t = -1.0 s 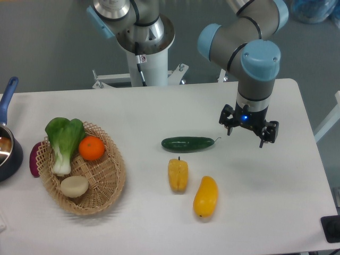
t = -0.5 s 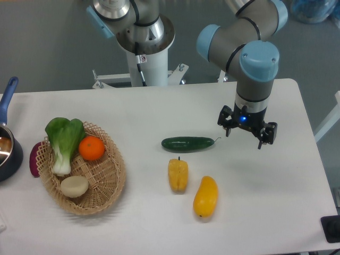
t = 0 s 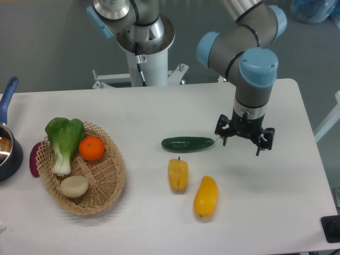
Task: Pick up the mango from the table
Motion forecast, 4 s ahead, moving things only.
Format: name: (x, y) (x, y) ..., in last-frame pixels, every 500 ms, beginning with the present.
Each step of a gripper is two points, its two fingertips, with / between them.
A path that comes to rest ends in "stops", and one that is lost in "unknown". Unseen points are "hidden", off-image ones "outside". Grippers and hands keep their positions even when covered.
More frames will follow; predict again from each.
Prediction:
yellow mango: (206, 197) (206, 197) (206, 197) (206, 197) (206, 197) (209, 196) (226, 188) (236, 179) (238, 174)
gripper: (256, 152)/(226, 143) (240, 174)/(210, 168) (226, 198)/(197, 190) (221, 198)/(193, 190) (221, 194)/(194, 186) (216, 191)/(205, 188) (232, 187)/(220, 184) (245, 176)/(232, 173) (247, 167)/(234, 164)

